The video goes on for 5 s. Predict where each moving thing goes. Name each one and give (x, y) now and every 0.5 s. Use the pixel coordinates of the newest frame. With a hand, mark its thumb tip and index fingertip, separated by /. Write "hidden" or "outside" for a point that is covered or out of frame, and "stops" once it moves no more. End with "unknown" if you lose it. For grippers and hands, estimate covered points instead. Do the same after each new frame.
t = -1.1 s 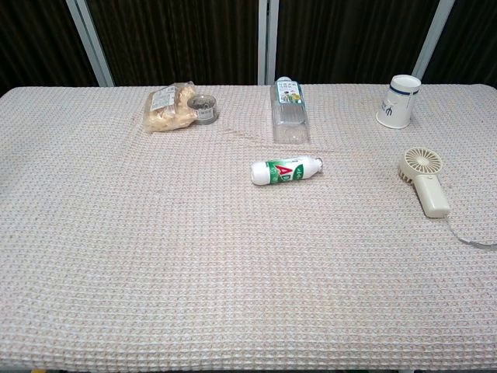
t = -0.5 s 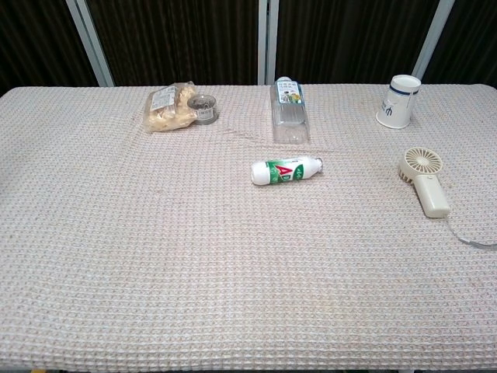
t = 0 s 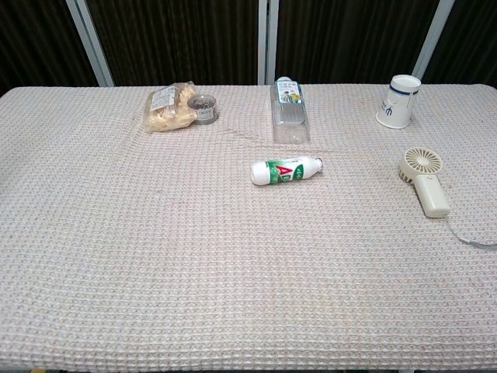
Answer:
right robot hand: outside outside (494, 210)/(444, 159) (491, 224)/(434, 170) (491, 228)/(431, 175) (488, 237)/(429, 177) (493, 206)/(437, 149) outside outside outside outside

